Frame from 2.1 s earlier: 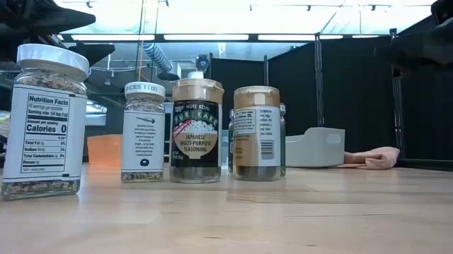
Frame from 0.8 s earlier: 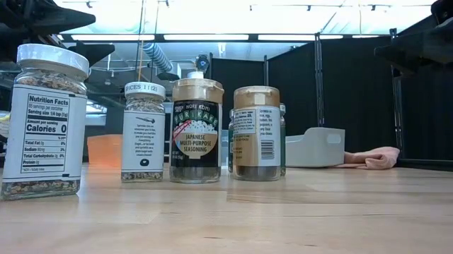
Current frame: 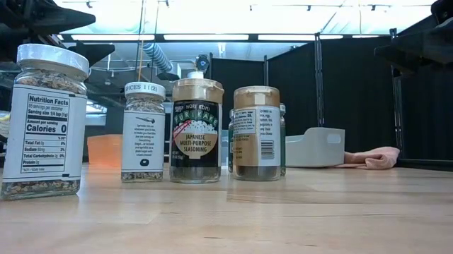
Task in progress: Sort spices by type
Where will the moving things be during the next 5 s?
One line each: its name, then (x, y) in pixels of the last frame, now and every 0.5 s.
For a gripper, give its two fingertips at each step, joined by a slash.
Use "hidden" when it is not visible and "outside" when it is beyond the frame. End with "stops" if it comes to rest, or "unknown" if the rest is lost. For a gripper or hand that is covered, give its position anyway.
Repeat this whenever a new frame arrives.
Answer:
robot's left gripper: (113, 48)/(93, 20) (113, 47)/(93, 20) (113, 41)/(92, 11) (115, 54)/(111, 29) (115, 51)/(110, 25) (112, 40)/(106, 10) (113, 34)/outside outside outside outside outside
robot's right gripper: (396, 46)/(378, 55) (396, 46)/(378, 55) (396, 46)/(378, 55) (396, 46)/(378, 55) (396, 46)/(378, 55) (396, 46)/(378, 55) (396, 46)/(378, 55) (396, 46)/(378, 55) (396, 46)/(378, 55) (395, 30)/(378, 42) outside

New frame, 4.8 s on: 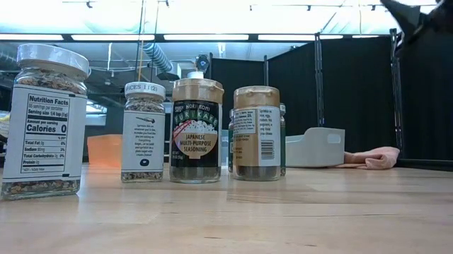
white-lidded glass seasoning jar: (144, 133) (144, 133) (144, 133) (144, 133) (144, 133) (144, 133) (143, 133) (144, 133) (152, 129) (178, 105) (199, 90)
robot's left gripper: outside outside outside (128, 16)/outside (149, 50)/(162, 24) (144, 88)/(158, 72) (140, 103)/(152, 93) (140, 118)/(148, 113) (145, 117)/(152, 113) (169, 91)/(182, 87) (194, 81)/(205, 79)
robot's right gripper: outside outside outside outside outside/(364, 7) (370, 3)/(361, 16) (368, 8)/(360, 19) (367, 8)/(359, 20) (368, 12)/(360, 22) (368, 11)/(360, 23) (365, 19)/(358, 29)

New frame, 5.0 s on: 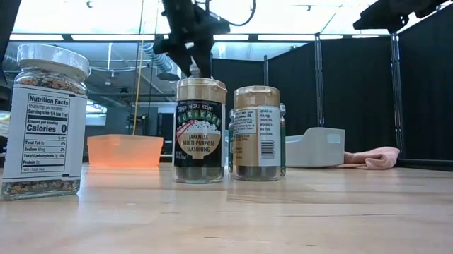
robot's left gripper: (194, 81)/(205, 79) (202, 95)/(213, 94) (205, 126)/(215, 127) (205, 129)/(220, 131) (202, 111)/(216, 111) (209, 20)/(217, 11) outside (144, 20)/(149, 1) (149, 46)/(155, 29) stops
robot's right gripper: (365, 19)/(358, 29) (362, 30)/(354, 37) (353, 37)/(349, 45) (352, 39)/(348, 46) (345, 23)/(342, 33) (322, 3)/(321, 15) (286, 25)/(288, 35) (265, 55)/(271, 68) (259, 97)/(268, 104) (255, 122)/(264, 127) (259, 131)/(265, 134)

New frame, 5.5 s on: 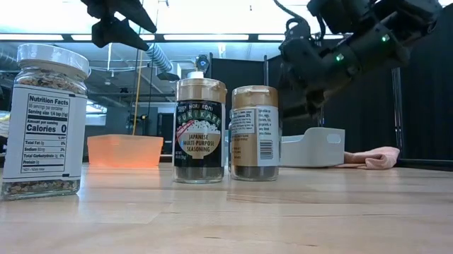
green-labelled spice jar: (267, 131) (265, 75) (280, 75) (295, 92) (299, 113) (289, 133) (285, 139) (281, 143) stops
robot's left gripper: (149, 49)/(156, 32) (149, 49)/(156, 33) (150, 49)/(157, 33) (150, 49)/(157, 34) (150, 49)/(158, 35) (150, 49)/(158, 35) (150, 49)/(158, 35) (149, 62)/(159, 49) (151, 61)/(160, 47) (164, 45)/(170, 25) (184, 31)/outside
robot's right gripper: (254, 114)/(261, 121) (259, 58)/(266, 68) (274, 63)/(283, 68) (288, 90)/(298, 93) (290, 111)/(300, 112) (278, 128)/(289, 130) (275, 132)/(285, 135) (274, 138)/(286, 140) (269, 127)/(281, 130) (260, 80)/(273, 86) (280, 33)/(291, 41)

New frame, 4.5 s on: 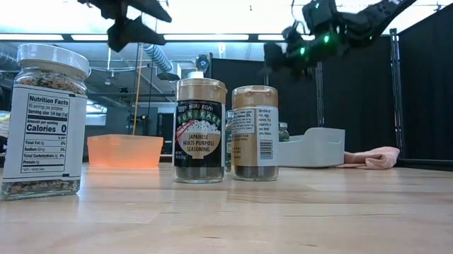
furikake jar with black label and tan lid: (200, 131) (200, 131) (200, 131) (200, 131) (200, 131) (200, 131) (200, 131) (200, 131) (200, 131) (200, 123) (201, 114)
robot's left gripper: (167, 43)/(172, 21) (186, 31)/outside (214, 53)/(212, 24) (205, 51)/(201, 22) (216, 72)/(218, 42) (213, 73)/(216, 52) (217, 85)/(221, 66) (211, 92)/(214, 75) (212, 101)/(215, 89) (214, 110)/(217, 100) (216, 109)/(220, 98)
robot's right gripper: (260, 75)/(273, 81) (281, 31)/(292, 40) (287, 30)/(298, 37) (287, 32)/(299, 38) (287, 39)/(299, 44) (288, 45)/(300, 49) (289, 46)/(300, 50) (289, 48)/(301, 52) stops

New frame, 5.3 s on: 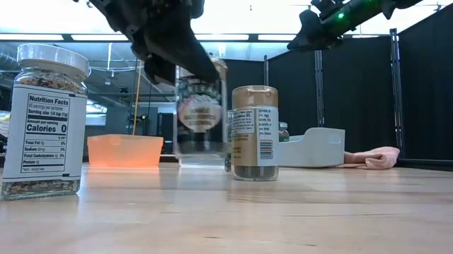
furikake jar with black label and tan lid: (201, 109) (179, 89) (156, 69) (135, 56) (127, 76) (127, 107) (124, 129) (120, 139) (116, 142) stops
robot's left gripper: (209, 92)/(215, 77) (181, 60)/(189, 45) (155, 48)/(166, 38) (131, 48)/(146, 43) (121, 63)/(138, 62) (121, 99)/(139, 98) (117, 121)/(135, 118) (111, 130)/(130, 128) (112, 126)/(129, 127) (107, 129)/(124, 130) (111, 134)/(129, 133)

